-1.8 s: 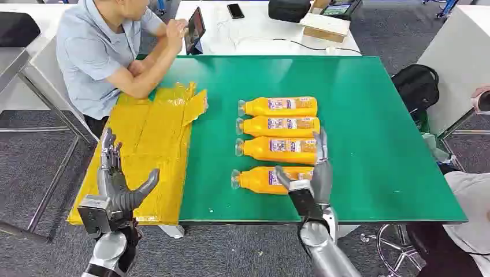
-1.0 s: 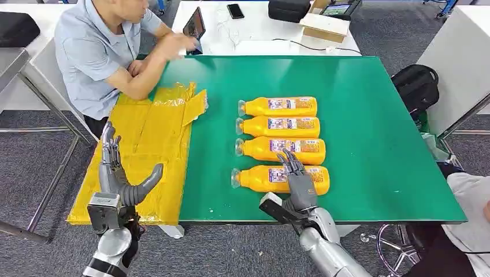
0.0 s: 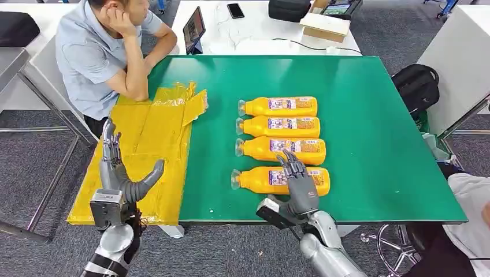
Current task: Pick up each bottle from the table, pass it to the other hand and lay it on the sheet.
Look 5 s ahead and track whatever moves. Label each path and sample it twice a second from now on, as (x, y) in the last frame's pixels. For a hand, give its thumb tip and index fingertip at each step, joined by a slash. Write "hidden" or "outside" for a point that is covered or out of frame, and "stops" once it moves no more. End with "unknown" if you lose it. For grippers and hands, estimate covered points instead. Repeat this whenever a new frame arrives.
orange detergent bottle: (282, 180) (282, 180) (282, 180) (281, 176) (279, 167) (271, 161) (257, 160) (259, 156) (266, 150) (251, 151) (216, 165)
orange detergent bottle: (282, 149) (282, 149) (282, 149) (281, 147) (279, 142) (276, 137) stops
orange detergent bottle: (279, 126) (279, 126) (279, 126) (279, 126) (277, 122) (276, 117) stops
left robot hand: (162, 161)/(109, 119) (164, 164)/(114, 122) (166, 167)/(118, 124) (168, 167)/(121, 124) (172, 164)/(127, 121) (172, 158)/(128, 116) (167, 152)/(120, 111) (162, 152)/(115, 114) (174, 175)/(138, 136) (193, 193)/(167, 150) (203, 189)/(176, 142)
right robot hand: (269, 197)/(279, 155) (279, 200)/(288, 160) (290, 201)/(299, 163) (297, 194)/(308, 155) (291, 182)/(305, 146) (285, 177)/(294, 147) (278, 180)/(280, 152) (273, 181)/(279, 155) (265, 182)/(285, 155) (251, 185)/(270, 153) (225, 196)/(234, 162)
human hand (person in blue shirt) on the left: (110, 12)/(103, 9) (109, 13)/(101, 10) (108, 15)/(100, 12) (104, 21)/(96, 19) (97, 27)/(88, 26) (92, 27)/(84, 26) (91, 27)/(83, 26) (90, 25)/(81, 24) (89, 22)/(81, 21) stops
human hand (person in white shirt) on the right: outside outside outside (457, 111)/(456, 99) (441, 123)/(436, 112) (440, 123)/(433, 114) (448, 110)/(438, 105) (462, 102)/(446, 99) (473, 117)/(451, 114) (476, 153)/(450, 146) (483, 176)/(459, 172)

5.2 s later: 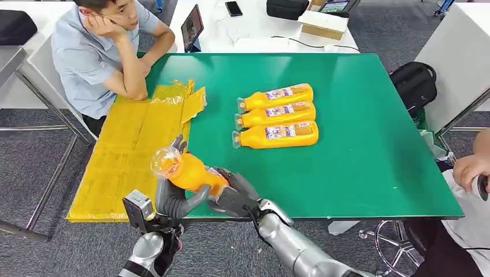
orange detergent bottle: (195, 174) (194, 171) (191, 167) (184, 161) (159, 147) (146, 130) (155, 129) (157, 138) (157, 149) (163, 164) (167, 172)
left robot hand: (208, 186)/(181, 136) (208, 180)/(190, 137) (206, 173)/(188, 139) (198, 164)/(177, 140) (169, 143)/(144, 130) (161, 131)/(129, 116) (170, 139)/(153, 112) (170, 150)/(167, 121) (174, 160)/(173, 128) (185, 173)/(187, 133) (187, 168)/(182, 126)
right robot hand: (210, 203)/(213, 168) (209, 197)/(208, 163) (207, 199)/(207, 161) (204, 202)/(205, 161) (193, 207)/(195, 156) (196, 206)/(195, 152) (201, 204)/(197, 150) (204, 205)/(200, 150) (205, 205)/(200, 151) (204, 206)/(197, 151) (199, 207)/(197, 149)
human hand (person in blue shirt) on the left: (91, 21)/(83, 19) (92, 20)/(83, 18) (92, 20)/(84, 18) (92, 20)/(85, 18) (91, 19)/(84, 18) (95, 16)/(89, 13) (98, 15)/(92, 11) (97, 17)/(91, 14) (97, 18)/(91, 16) (97, 18)/(91, 15) (133, 44)/(131, 45)
human hand (person in white shirt) on the right: (485, 182)/(463, 181) (486, 185)/(470, 176) (487, 182)/(473, 173) (486, 174)/(472, 168) (480, 152)/(460, 153) (482, 141)/(459, 145) stops
human hand (person in white shirt) on the left: outside outside outside outside outside (473, 221)/(479, 236) (462, 229)/(466, 244) (451, 228)/(453, 242) (460, 220)/(461, 231) (478, 213)/(477, 222) (488, 209)/(487, 217)

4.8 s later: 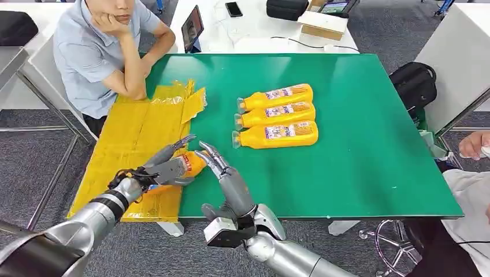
orange detergent bottle: (167, 172) (167, 171) (167, 171) (167, 171) (143, 162) (148, 105) (150, 86) stops
orange detergent bottle: (276, 135) (276, 135) (280, 150) (286, 172) (286, 172) (286, 172) (286, 172) (286, 170) stops
left robot hand: (191, 180)/(194, 135) (181, 149)/(164, 112) (165, 138)/(134, 107) (145, 166)/(106, 140) (113, 185)/(69, 166) (113, 187)/(63, 170) (123, 189)/(76, 173) (135, 191)/(91, 173) (139, 189)/(90, 167) (143, 190)/(94, 165) (148, 190)/(100, 164)
right robot hand: (203, 207)/(196, 152) (194, 208)/(199, 145) (207, 191)/(242, 127) (269, 152)/(338, 116) (266, 174)/(312, 140) (252, 191)/(277, 152) (274, 185)/(287, 145) (294, 169)/(310, 132) (288, 174)/(302, 134) (286, 181)/(297, 141) (285, 187)/(294, 148)
human hand (person in blue shirt) on the left: (97, 18)/(92, 15) (188, 83)/(189, 90) (244, 137)/(250, 150) (250, 156)/(253, 171) (173, 142)/(178, 159) (174, 95)/(177, 110) (179, 92)/(183, 102) (182, 99)/(186, 107) stops
human hand (person in white shirt) on the right: (485, 140)/(462, 145) outside outside (486, 89)/(475, 97) (485, 113)/(467, 103) (478, 98)/(465, 86) (469, 89)/(458, 77) (458, 92)/(445, 83) (462, 100)/(445, 87) (461, 100)/(446, 88) (458, 98)/(446, 87)

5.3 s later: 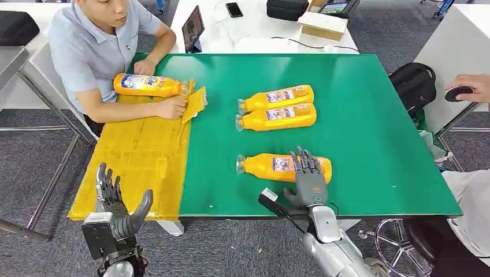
orange detergent bottle: (285, 168) (285, 167) (288, 163) (289, 155) (272, 151) (250, 151) (220, 155) (190, 160) (169, 164) (163, 168) (160, 166)
left robot hand: (150, 191)/(103, 164) (156, 192)/(116, 162) (160, 192)/(121, 161) (164, 191)/(127, 161) (159, 187)/(124, 158) (162, 186)/(129, 156) (178, 189)/(146, 155) (194, 192)/(163, 154) (203, 192)/(172, 151) (201, 188)/(169, 145) (197, 184)/(169, 152)
right robot hand: (285, 191)/(292, 152) (291, 186)/(301, 149) (292, 180)/(309, 145) (292, 171)/(309, 144) (289, 169)/(293, 144) (275, 171)/(271, 146) (245, 179)/(240, 149) (214, 186)/(208, 152) (194, 192)/(187, 156) (189, 197)/(182, 161) (185, 210)/(177, 157)
human hand (person in blue shirt) on the right: (135, 67)/(140, 75) (135, 67)/(140, 75) (136, 68)/(142, 77) (136, 68)/(142, 77) (135, 68)/(140, 76) (132, 61)/(136, 67) (126, 46)/(127, 46) (121, 31)/(119, 26) (116, 22)/(112, 14) (113, 23)/(109, 15) (121, 13)/(119, 4)
human hand (person in white shirt) on the right: (456, 97)/(446, 87) (436, 95)/(428, 87) (417, 101)/(413, 92) (411, 103)/(405, 96) (435, 93)/(419, 88) (453, 100)/(432, 97) (463, 132)/(443, 129) (473, 164)/(453, 162) (480, 186)/(460, 183) (481, 190)/(463, 185) (480, 177)/(464, 170)

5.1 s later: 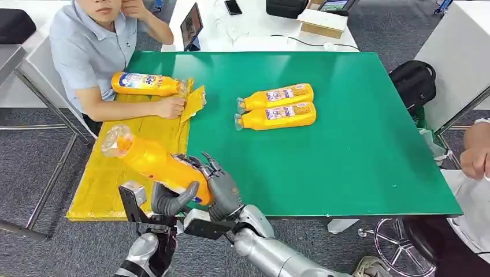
orange detergent bottle: (159, 165) (119, 144) (144, 143) (149, 144) (156, 142) (166, 138) (168, 145) (168, 144) (166, 142) (156, 131) (146, 120)
orange detergent bottle: (277, 118) (277, 118) (277, 118) (277, 118) (277, 118) (277, 118) (277, 118) (277, 128) (279, 167) (280, 170) (281, 173)
left robot hand: (196, 183)/(169, 154) (153, 159)/(119, 141) (154, 160)/(133, 135) (148, 166)/(138, 133) (150, 160)/(146, 121) (156, 152)/(156, 106) (161, 148)/(145, 103) (155, 145)/(119, 109) (131, 172)/(95, 151) (121, 181)/(77, 165) (114, 188)/(64, 175)
right robot hand: (184, 213)/(176, 155) (177, 228)/(175, 174) (175, 233)/(170, 182) (181, 238)/(169, 186) (183, 239)/(169, 186) (184, 239)/(168, 184) (175, 234)/(179, 173) (204, 194)/(237, 139) (284, 159)/(345, 126) (285, 167)/(330, 134) (286, 177)/(317, 142)
human hand (person in blue shirt) on the left: (181, 98)/(185, 106) (181, 98)/(185, 106) (181, 98)/(185, 106) (181, 98)/(185, 106) (181, 98)/(185, 106) (181, 98)/(185, 106) (194, 100)/(197, 109) (242, 118)/(246, 131) (236, 153)/(240, 168) (197, 131)/(199, 149) (162, 113)/(164, 132)
human hand (person in blue shirt) on the right: (122, 11)/(121, 2) (137, 7)/(135, 0) (141, 5)/(138, 0) (141, 5)/(139, 0) (141, 5)/(139, 0) (142, 5)/(139, 0) (142, 5)/(139, 0) outside outside outside outside
human hand (person in white shirt) on the right: (479, 173)/(465, 166) (484, 164)/(469, 157) (486, 160)/(472, 155) (484, 160)/(469, 155) (484, 159)/(469, 152) (485, 156)/(469, 148) (488, 131)/(483, 123) (488, 114)/(481, 108) (484, 104)/(473, 104) (479, 104)/(466, 98) (472, 104)/(458, 95)
human hand (person in white shirt) on the left: outside outside (446, 229)/(452, 241) (456, 212)/(465, 223) outside outside outside outside outside outside outside

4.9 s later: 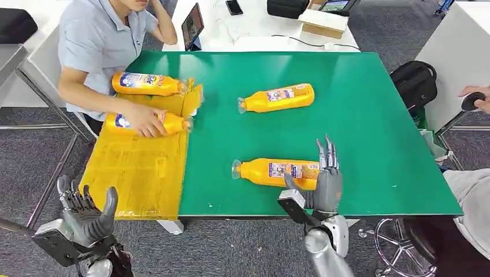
orange detergent bottle: (147, 123) (143, 106) (142, 99) stops
orange detergent bottle: (281, 173) (281, 173) (281, 171) (282, 165) (283, 164) (282, 165) (275, 162) (276, 161) (286, 159) (296, 157) (296, 155)
left robot hand: (113, 188)/(64, 176) (121, 185)/(64, 171) (129, 182)/(69, 163) (147, 188)/(100, 157) (155, 192)/(118, 154) (155, 189)/(118, 148) (163, 180)/(127, 136) (166, 182)/(132, 137) (164, 183)/(130, 139) stops
right robot hand: (286, 174)/(319, 140) (288, 188)/(310, 149) (285, 192)/(299, 151) (281, 184)/(292, 146) (293, 177)/(301, 143) (306, 174)/(309, 142) (289, 168)/(288, 137) (282, 170)/(278, 139) (294, 169)/(290, 141) (305, 168)/(302, 143) (305, 165)/(302, 140)
human hand (person in blue shirt) on the left: (165, 113)/(166, 133) (150, 114)/(155, 127) (141, 121)/(145, 129) stops
human hand (person in blue shirt) on the right: outside (142, 5)/(141, 0) (145, 16)/(145, 7) (145, 23)/(148, 11) (144, 24)/(147, 12) (145, 23)/(148, 13) (149, 18)/(151, 8) stops
human hand (person in white shirt) on the right: (475, 103)/(460, 94) (463, 107)/(448, 98) (464, 103)/(448, 95) (477, 95)/(458, 86) (476, 93)/(458, 85) (466, 98)/(448, 91) (460, 111)/(441, 102) (465, 111)/(451, 97) (475, 107)/(460, 95) (486, 103)/(470, 93) (488, 90)/(476, 83)

